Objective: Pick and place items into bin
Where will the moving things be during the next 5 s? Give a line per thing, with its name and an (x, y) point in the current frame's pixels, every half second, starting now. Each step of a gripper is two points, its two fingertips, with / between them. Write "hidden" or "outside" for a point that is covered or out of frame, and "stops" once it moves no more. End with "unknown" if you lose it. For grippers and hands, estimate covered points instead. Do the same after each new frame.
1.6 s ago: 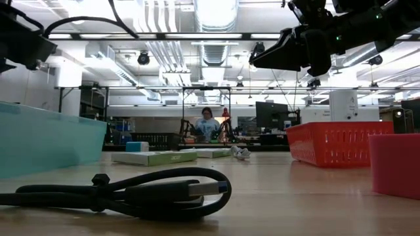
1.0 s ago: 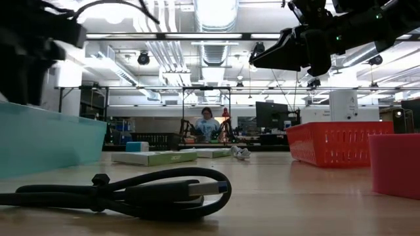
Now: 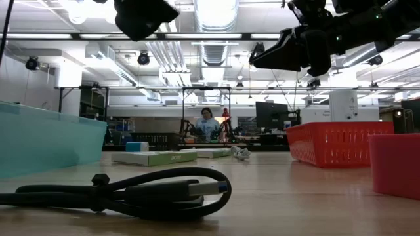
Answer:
black coiled USB cable: (114, 194) (114, 194) (114, 194) (114, 194) (114, 141) (113, 88) (62, 50) (10, 93) (1, 100) hidden hidden
robot's left gripper: (165, 15)/outside (121, 71)/(95, 43) (117, 127)/(83, 106) (103, 169)/(69, 159) (89, 183)/(87, 182) (95, 88)/(95, 88) (58, 47)/(58, 46) outside outside outside outside

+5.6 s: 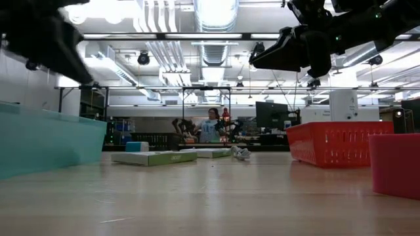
white coiled cable: (241, 153) (241, 153) (241, 153) (241, 153) (241, 153) (241, 153) (243, 153) (246, 152) (232, 132) (170, 67) (159, 41)
robot's left gripper: (87, 77)/(82, 77) (118, 67)/(115, 67) (116, 36)/(111, 32) (106, 19)/(102, 15) (108, 22)/(103, 18) (108, 23)/(103, 19) (109, 25)/(104, 21) (108, 21)/(104, 17) (109, 25)/(105, 21) (111, 29)/(106, 25) (119, 31)/(114, 29)
robot's right gripper: (251, 66)/(250, 64) (251, 66)/(250, 64) (251, 65)/(250, 64) (226, 83)/(230, 84) (224, 124)/(235, 122) (229, 153)/(241, 150) (239, 160)/(250, 157) (246, 161)/(249, 160) (236, 139)/(237, 139) (170, 68)/(170, 68) (153, 45)/(154, 45)

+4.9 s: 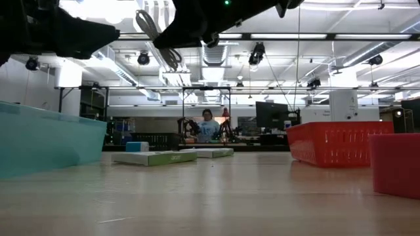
white coiled cable: (159, 41) (158, 41) (158, 42) (161, 47) (160, 47) (156, 54) (144, 59) (119, 62) (60, 70) (13, 92) hidden
robot's left gripper: (116, 30)/(112, 28) (130, 21)/(124, 15) (144, 23)/(141, 17) (153, 29)/(153, 25) (153, 30)/(153, 30) (152, 32)/(152, 32) (149, 52)/(149, 52) (135, 50)/(135, 50) (80, 63)/(79, 63) (16, 89)/(13, 88) (27, 93)/(9, 90)
robot's right gripper: (154, 45)/(155, 45) (153, 46)/(154, 46) (154, 48)/(155, 49) (156, 51)/(156, 52) (157, 54)/(158, 54) (182, 84)/(187, 81) (200, 108)/(205, 104) (214, 112)/(216, 107) stops

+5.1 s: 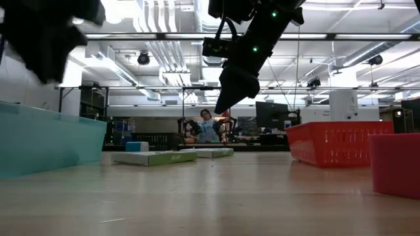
small blue and white box: (137, 148) (137, 148) (137, 148) (137, 148) (137, 148) (137, 148) (137, 148) (136, 148) (135, 148) (137, 144) (139, 139)
robot's left gripper: (54, 83)/(41, 82) (123, 45)/(120, 44) (103, 41)/(102, 41) (96, 35)/(96, 35) (97, 37)/(97, 37) stops
robot's right gripper: (216, 113)/(217, 109) (214, 116)/(214, 111) (202, 116)/(204, 111) (169, 83)/(171, 83) (138, 91)/(146, 90) (126, 123)/(134, 123) (129, 140)/(136, 138) (132, 144)/(139, 143) (132, 143)/(139, 143) (135, 152)/(140, 152) (137, 152)/(142, 151)

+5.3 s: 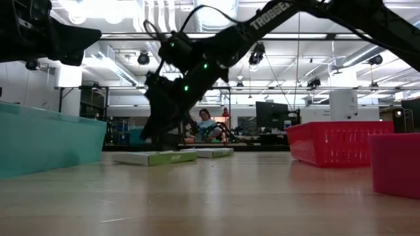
small blue and white box: (140, 136) (146, 122) (151, 107) hidden hidden hidden hidden hidden hidden hidden hidden
robot's right gripper: (141, 137)/(146, 137) (148, 111)/(152, 112) (151, 107)/(156, 108) (150, 104)/(156, 106) (152, 104)/(157, 106) (172, 87)/(176, 94) (277, 83)/(260, 95) (362, 54)/(311, 75) outside/(341, 80) outside/(354, 140) outside/(366, 163)

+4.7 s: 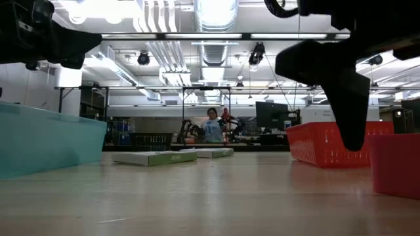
pink tape roll: (406, 166) (403, 166) (335, 154) (244, 68) (184, 34) (160, 12) (155, 4) (159, 7) (163, 17) stops
robot's left gripper: (98, 43)/(98, 43) (98, 43)/(98, 43) (99, 44)/(99, 44) (98, 44)/(98, 44) (109, 48)/(102, 43) (129, 36)/(117, 24) (157, 28)/(143, 16) (162, 25)/(145, 11) (158, 27)/(138, 13) (178, 29)/(161, 14) (174, 23)/(165, 16)
robot's right gripper: outside/(358, 154) outside/(367, 162) (349, 161)/(320, 155) (241, 72)/(232, 66) (182, 39)/(179, 30) (161, 13)/(158, 2) (160, 12)/(157, 0) (163, 14)/(159, 2) (167, 22)/(163, 10) stops

